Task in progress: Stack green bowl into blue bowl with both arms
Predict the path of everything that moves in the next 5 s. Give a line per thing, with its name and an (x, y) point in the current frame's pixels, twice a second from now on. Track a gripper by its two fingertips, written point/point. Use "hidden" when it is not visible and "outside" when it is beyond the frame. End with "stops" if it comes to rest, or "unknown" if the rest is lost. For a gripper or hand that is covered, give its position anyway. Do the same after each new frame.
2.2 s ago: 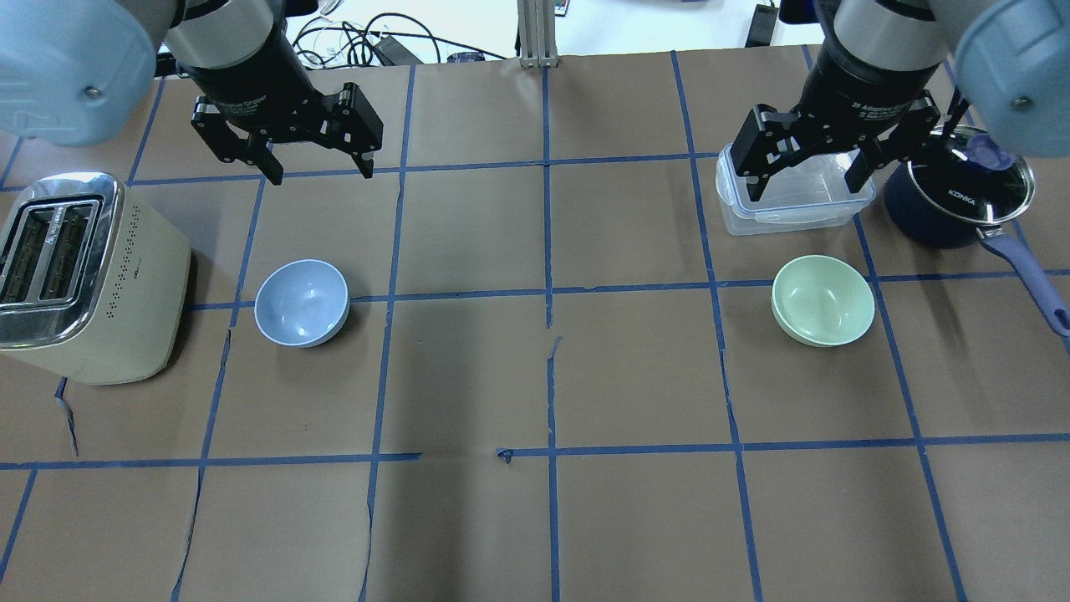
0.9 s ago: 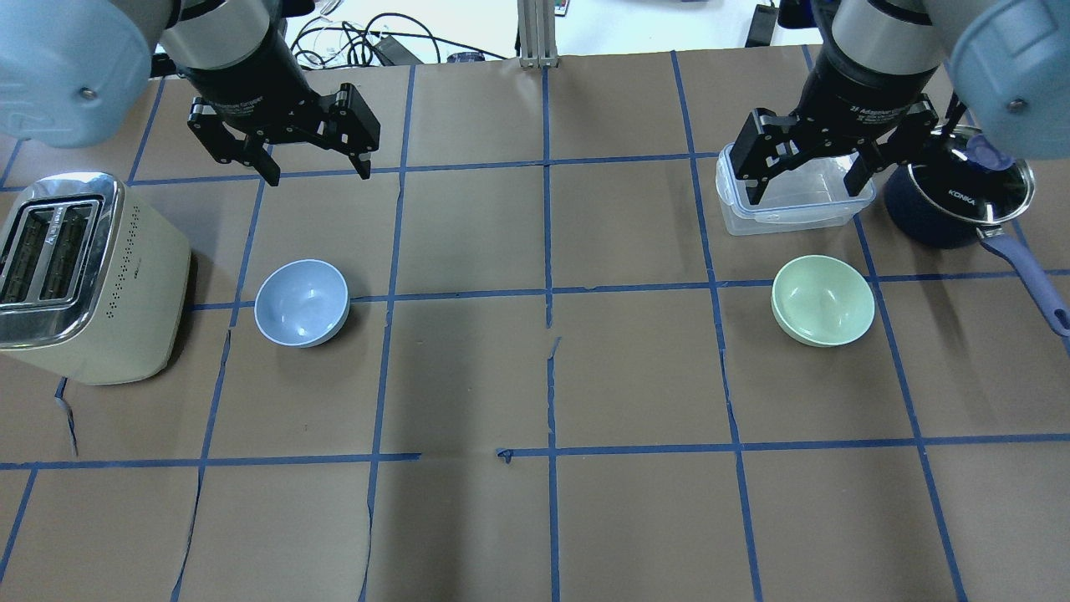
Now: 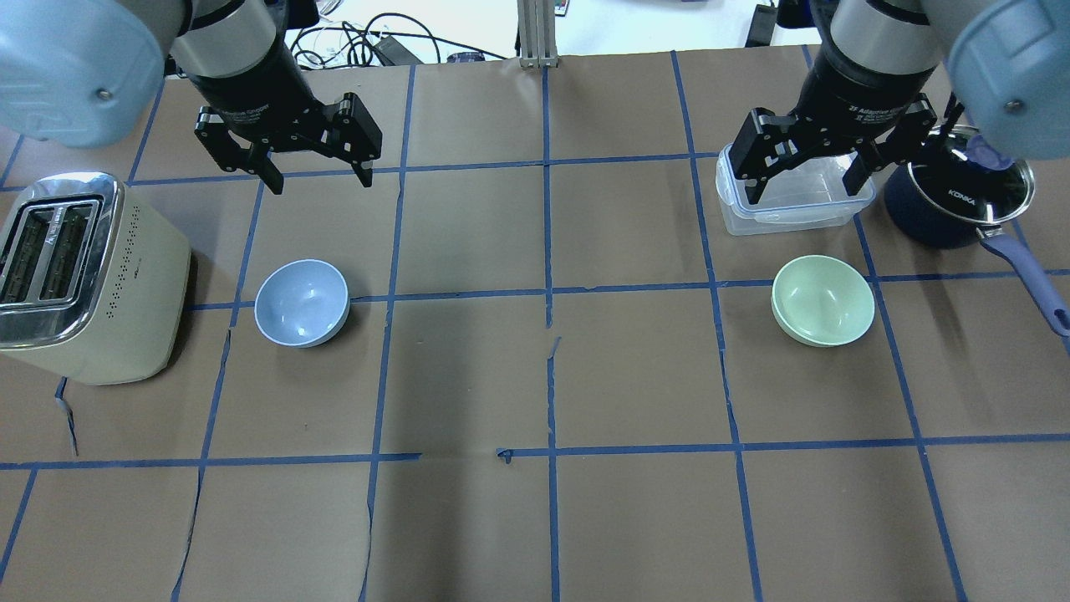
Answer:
blue bowl: (301, 303) (301, 303) (301, 303) (301, 303) (310, 296) (357, 279) (447, 278) (528, 296) (549, 292) stops
green bowl: (823, 301) (823, 301) (823, 301) (823, 301) (823, 301) (823, 301) (823, 301) (823, 301) (824, 296) (833, 272) (836, 259)
robot's left gripper: (281, 190)/(363, 184) (299, 227)/(370, 224) (308, 263)/(368, 272) (326, 295)/(372, 302) (347, 299)/(350, 300) (396, 276)/(399, 276) (500, 265)/(503, 264) (573, 283)/(576, 283) (588, 276)/(600, 272) (535, 220)/(592, 199) (433, 197)/(505, 176)
robot's right gripper: (753, 196)/(843, 189) (755, 196)/(844, 188) (757, 200)/(845, 194) (779, 216)/(859, 216) (776, 247)/(845, 250) (763, 264)/(827, 265) (754, 274)/(815, 272) (750, 283)/(809, 280) (770, 291)/(790, 291) (783, 275)/(787, 275) (786, 260)/(790, 260)

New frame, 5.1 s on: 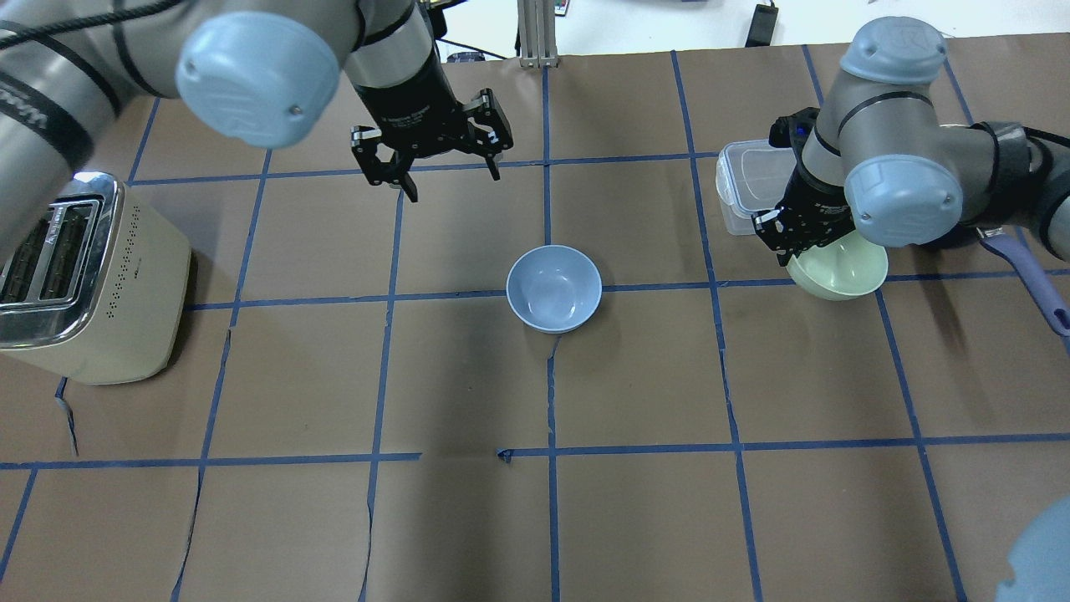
green bowl: (836, 258) (768, 225) (674, 219) (613, 241) (587, 255) (568, 267) (559, 276) (553, 283) stops
robot's left gripper: (420, 197)/(494, 177) (312, 211)/(401, 199) (260, 191)/(346, 186) (238, 177)/(324, 171) (247, 157)/(331, 150) (249, 155)/(332, 148) (247, 155)/(330, 147) (244, 154)/(328, 146) (243, 150)/(326, 142) (244, 152)/(328, 143) (239, 165)/(325, 156)
robot's right gripper: (782, 259)/(786, 258) (712, 226)/(716, 226) (623, 226)/(626, 226) (562, 247)/(566, 247) (534, 260)/(537, 259) (520, 272)/(524, 271) (514, 278)/(520, 277) (484, 241)/(542, 239) (549, 183)/(615, 187) (642, 156)/(717, 165) (706, 184)/(789, 186)

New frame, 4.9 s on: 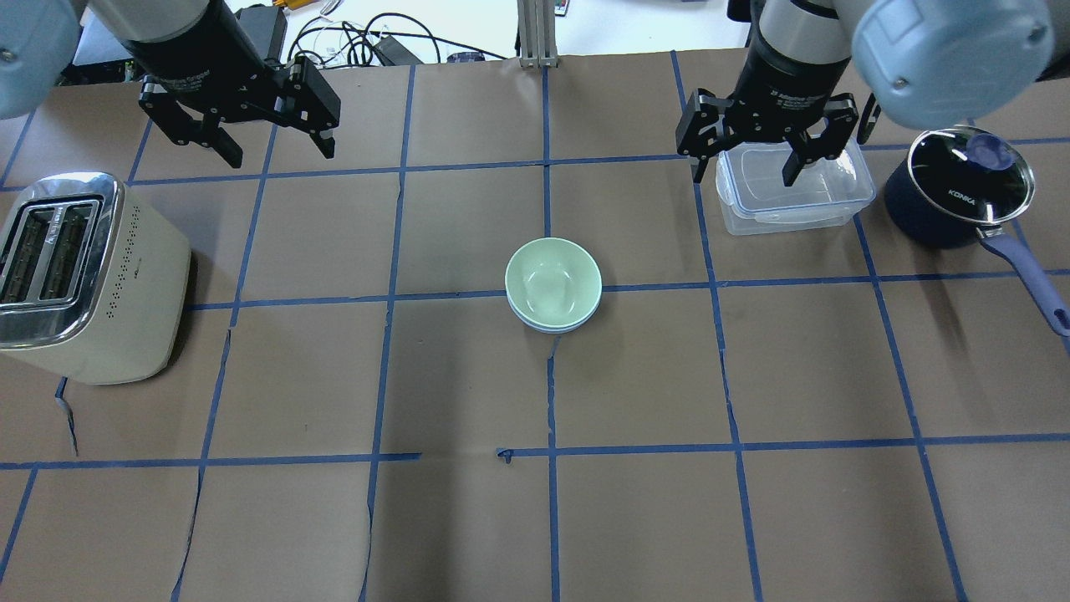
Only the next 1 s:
robot's right gripper: (698, 176)/(781, 180) (742, 198)/(829, 197) (765, 206)/(857, 202)

